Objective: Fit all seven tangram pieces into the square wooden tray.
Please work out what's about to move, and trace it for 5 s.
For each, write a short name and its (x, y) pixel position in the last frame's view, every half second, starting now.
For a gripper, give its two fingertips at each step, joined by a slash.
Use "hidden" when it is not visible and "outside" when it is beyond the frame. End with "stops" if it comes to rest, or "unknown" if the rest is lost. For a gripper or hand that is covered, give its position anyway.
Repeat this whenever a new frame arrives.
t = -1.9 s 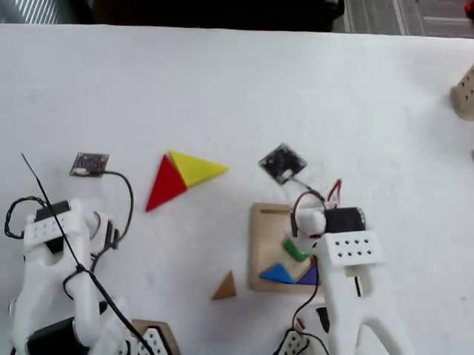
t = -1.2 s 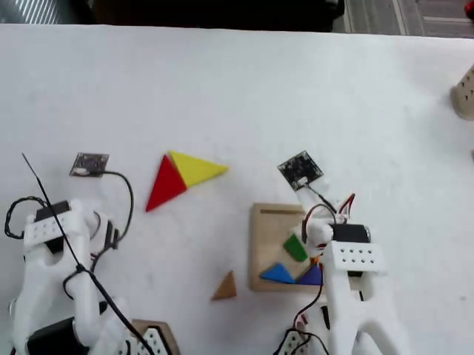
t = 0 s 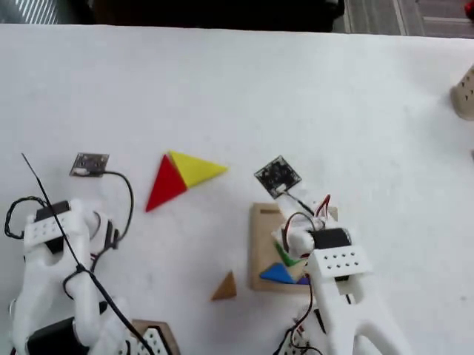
green square piece: (290, 251) (296, 259) (298, 265) (298, 268) (296, 269) (293, 271) stops
small blue triangle: (278, 274) (278, 275) (279, 277) (280, 280) (278, 281) (276, 284) stops
left gripper: (83, 248)/(95, 250) (83, 248)/(95, 250) (83, 248)/(95, 250) (83, 248)/(95, 250) (83, 248)/(95, 250) (83, 248)/(95, 250) (83, 248)/(95, 250) (117, 247)/(128, 254) (174, 246)/(183, 262) (214, 265)/(221, 288) (218, 271)/(227, 298)
right gripper: (285, 246)/(293, 240) (286, 258)/(293, 253) (288, 263)/(296, 258) (291, 261)/(298, 256) (298, 263)/(305, 258) (297, 265)/(304, 260) (313, 256)/(321, 252) (327, 252)/(335, 249) (332, 253)/(340, 251) (333, 254)/(341, 251) (339, 253)/(347, 251)

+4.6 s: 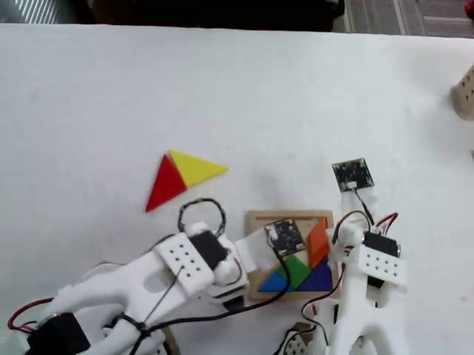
small brown triangle: hidden hidden hidden (226, 288) (228, 288) hidden hidden hidden (216, 281) (211, 281) (209, 277)
left gripper: (221, 270)/(228, 294) (218, 272)/(227, 298) (215, 274)/(226, 302) (214, 275)/(227, 303) (219, 272)/(233, 293) (221, 271)/(235, 288) (222, 272)/(234, 288) (230, 274)/(240, 286) (217, 268)/(225, 281) (210, 266)/(223, 291) (208, 265)/(217, 284)
right gripper: (333, 254)/(341, 251) (340, 253)/(348, 251) (347, 252)/(355, 251) (352, 251)/(361, 251) stops

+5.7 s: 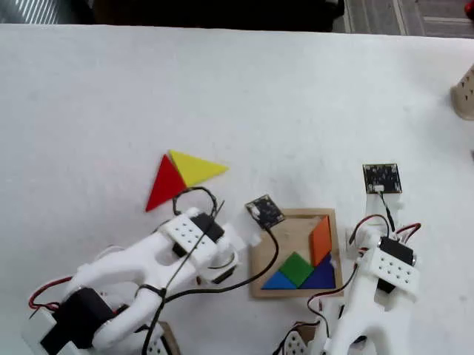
small brown triangle: (207, 274) (199, 269) (192, 267) (191, 267) hidden hidden hidden hidden hidden hidden hidden
left gripper: (207, 263)/(213, 277) (192, 258)/(195, 276) (184, 256)/(184, 276) (184, 256)/(184, 275) (185, 256)/(184, 274) (185, 256)/(184, 273) (185, 256)/(184, 272) (185, 255)/(184, 271) (185, 255)/(184, 271) (190, 246)/(192, 262) (210, 237)/(216, 251)

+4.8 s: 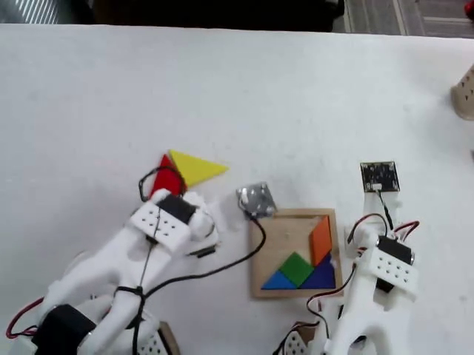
left gripper: (194, 236)/(199, 251) (234, 238)/(242, 251) (266, 237)/(276, 249) (252, 222)/(265, 234) (187, 194)/(207, 203) (142, 191)/(156, 193) stops
right gripper: (350, 250)/(359, 250) (356, 252)/(365, 252) (361, 253)/(369, 253) (361, 253)/(369, 253) (358, 252)/(367, 252) (323, 244)/(331, 241) (292, 238)/(300, 234) (280, 237)/(287, 232) (286, 240)/(293, 235) (294, 244)/(302, 240) (292, 245)/(299, 240)

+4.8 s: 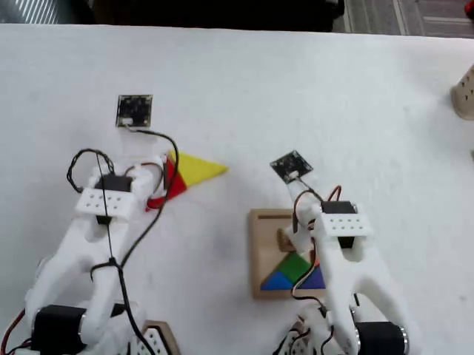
small brown triangle: (286, 241) (286, 241) (286, 241) (286, 241) (286, 241) (286, 241) hidden (301, 243) (305, 243) stops
right gripper: (296, 247)/(304, 243) (285, 241)/(293, 236) (285, 254)/(293, 249) (294, 262)/(301, 256) (300, 258)/(307, 253) (288, 251)/(296, 246) (281, 248)/(288, 243) (290, 241)/(298, 237) (292, 235)/(300, 231) (298, 239)/(305, 236) (300, 243)/(308, 240)

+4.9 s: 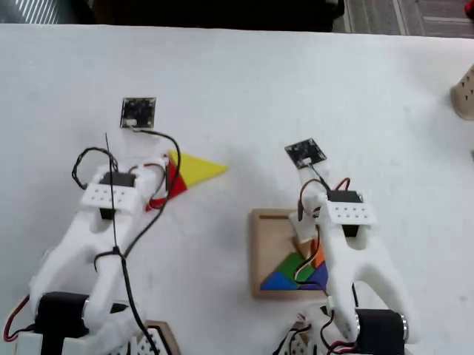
large red triangle: (166, 185) (166, 185) (166, 185) (166, 185) (166, 185) (166, 185) (166, 185) (166, 185) (166, 185) (166, 185) (172, 175)
large yellow triangle: (195, 169) (195, 169) (195, 169) (195, 169) (195, 169) (195, 169) (195, 169) (195, 169) (195, 169) (195, 169) (233, 142)
left gripper: (144, 194)/(158, 195) (144, 194)/(158, 195) (144, 194)/(158, 195) (144, 194)/(158, 195) (144, 194)/(158, 195) (144, 194)/(158, 195) (145, 188)/(169, 192) (147, 181)/(183, 189) (150, 182)/(189, 196) (152, 183)/(192, 198) (161, 180)/(188, 192)
right gripper: (301, 242)/(308, 239) (299, 248)/(306, 244) (296, 252)/(302, 248) (293, 255)/(300, 251) (297, 262)/(304, 257) (295, 269)/(302, 263) stops

